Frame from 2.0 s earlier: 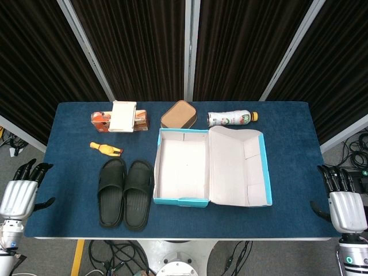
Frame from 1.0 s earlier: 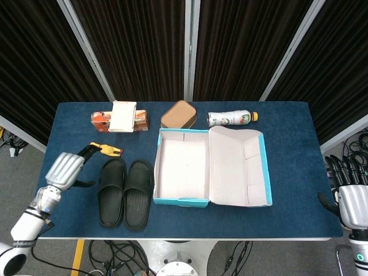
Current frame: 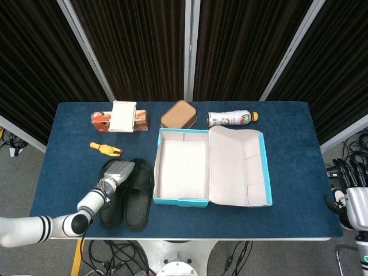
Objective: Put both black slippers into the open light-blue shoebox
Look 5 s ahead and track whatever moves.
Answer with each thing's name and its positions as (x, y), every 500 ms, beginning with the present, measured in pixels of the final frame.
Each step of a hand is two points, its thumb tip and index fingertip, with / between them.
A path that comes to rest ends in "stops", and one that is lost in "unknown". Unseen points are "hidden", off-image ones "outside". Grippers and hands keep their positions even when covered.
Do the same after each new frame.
black slipper: (139, 194) (135, 192) (131, 182) (143, 162) (173, 157) (188, 158) (193, 164) stops
left robot hand: (132, 183)/(141, 162) (128, 181)/(136, 163) (121, 170)/(130, 150) (130, 157)/(137, 128) (160, 152)/(168, 126) (175, 153)/(182, 129) (182, 160)/(187, 135) (183, 164)/(188, 139) (186, 165)/(189, 131) (182, 166)/(189, 126) (135, 164)/(146, 129)
right robot hand: (324, 196)/(333, 160) (324, 196)/(334, 160) (325, 194)/(334, 158) (328, 192)/(337, 155) (330, 191)/(338, 154) (330, 191)/(337, 153) (330, 191)/(338, 153) (331, 191)/(339, 154) (332, 193)/(340, 156) (331, 193)/(340, 156) (328, 193)/(337, 156)

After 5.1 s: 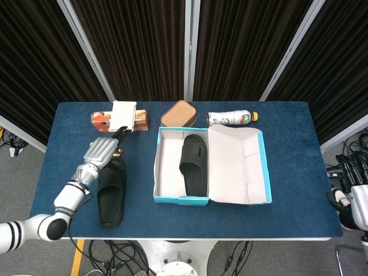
black slipper: (112, 192) (112, 192) (111, 194) (117, 177) (141, 155) (171, 152) (171, 155) (172, 162) (171, 167) (171, 169) (172, 170)
light-blue shoebox: (212, 166) (212, 166) (212, 166) (212, 166) (212, 166) (212, 166) (212, 166) (211, 166) (210, 167) (210, 172) (211, 173)
left robot hand: (120, 163)/(131, 131) (107, 182)/(114, 155) (104, 186)/(114, 166) (106, 171)/(116, 146) (128, 151)/(135, 123) (161, 149)/(167, 122) (162, 154)/(171, 127) (164, 161)/(170, 135) (163, 165)/(168, 140) (163, 168)/(169, 139) (160, 169)/(171, 138)

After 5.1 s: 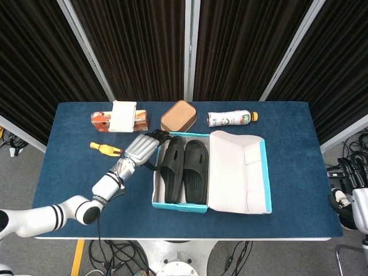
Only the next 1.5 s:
left robot hand: (159, 168)/(172, 137) (166, 173)/(180, 144) (165, 173)/(177, 144) (162, 172)/(171, 140)

